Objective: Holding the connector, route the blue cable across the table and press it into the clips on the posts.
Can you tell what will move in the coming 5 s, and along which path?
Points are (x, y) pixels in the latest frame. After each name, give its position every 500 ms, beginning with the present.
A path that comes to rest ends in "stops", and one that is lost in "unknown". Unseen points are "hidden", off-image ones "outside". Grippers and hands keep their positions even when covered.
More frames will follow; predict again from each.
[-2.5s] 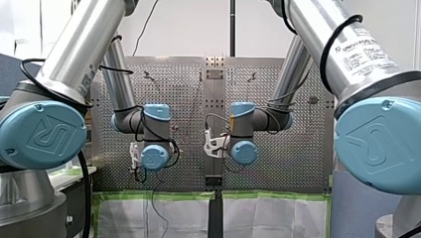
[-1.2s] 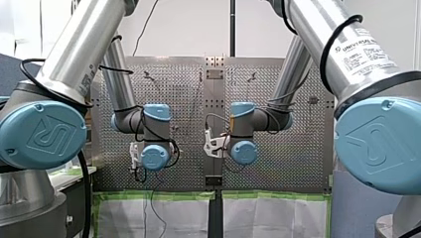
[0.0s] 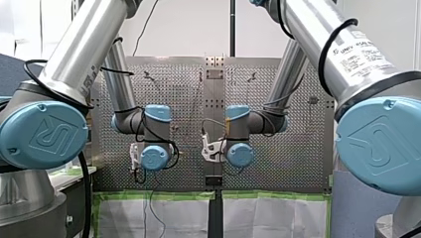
blue cable with connector: (159, 186) (159, 187) (154, 179) (149, 169) (143, 159) (136, 150) (129, 145) (125, 144) (123, 143) (125, 144) (126, 145)
robot's left gripper: (171, 146) (171, 146) (161, 142) (155, 123) (149, 104) (142, 85) (135, 74) (134, 71) (135, 71) (136, 74) (136, 77)
robot's right gripper: (223, 146) (225, 166) (217, 149) (205, 121) (198, 90) (190, 86) (186, 76) (181, 76) stops

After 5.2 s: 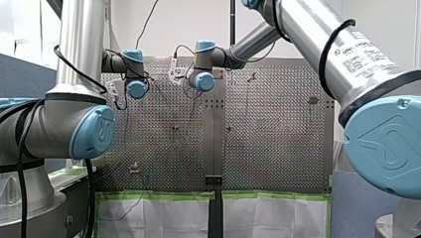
robot's left gripper: (135, 77) (133, 81) (132, 82) (135, 86) (139, 78) (151, 74) (157, 70) (160, 75) (161, 81) (160, 83) (158, 89)
robot's right gripper: (182, 77) (183, 77) (186, 78) (187, 78) (188, 77) (188, 78) (189, 78) (189, 78) (189, 78) (189, 79) (192, 92)

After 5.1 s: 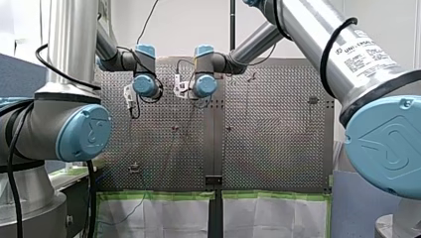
blue cable with connector: (130, 147) (126, 150) (126, 154) (128, 155) (130, 152) (132, 149) (134, 143) (135, 139) (136, 137) (137, 134) (140, 133)
robot's left gripper: (158, 92) (156, 104) (158, 118) (158, 127) (159, 125) (162, 130) (163, 124) (160, 126) (159, 130) (161, 124) (170, 117)
robot's right gripper: (192, 95) (196, 107) (194, 113) (195, 120) (198, 126) (203, 129) (207, 126) (210, 125) (210, 125) (214, 125) (214, 125)

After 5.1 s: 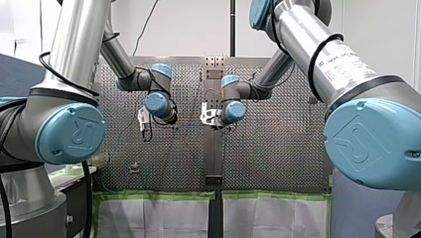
blue cable with connector: (140, 133) (142, 132) (142, 132) (143, 132) (143, 132) (144, 131) (147, 123) (151, 116) (156, 111) stops
robot's left gripper: (174, 116) (183, 119) (187, 124) (188, 121) (188, 125) (188, 124) (187, 112) (184, 93) (181, 71) (189, 78) (189, 77)
robot's right gripper: (214, 125) (216, 125) (217, 125) (217, 125) (216, 124) (216, 123) (217, 104) (219, 84) (221, 67) (223, 73) (227, 72)

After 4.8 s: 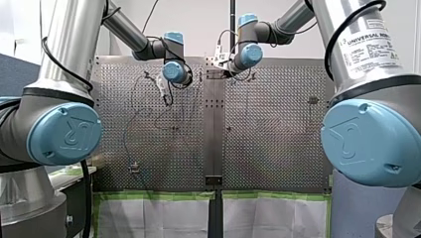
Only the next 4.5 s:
robot's left gripper: (189, 78) (191, 81) (186, 83) (187, 85) (189, 81) (189, 72) (202, 60) (212, 61) (214, 68) (217, 73)
robot's right gripper: (225, 73) (229, 74) (234, 75) (236, 75) (236, 75) (236, 74) (240, 71) stops

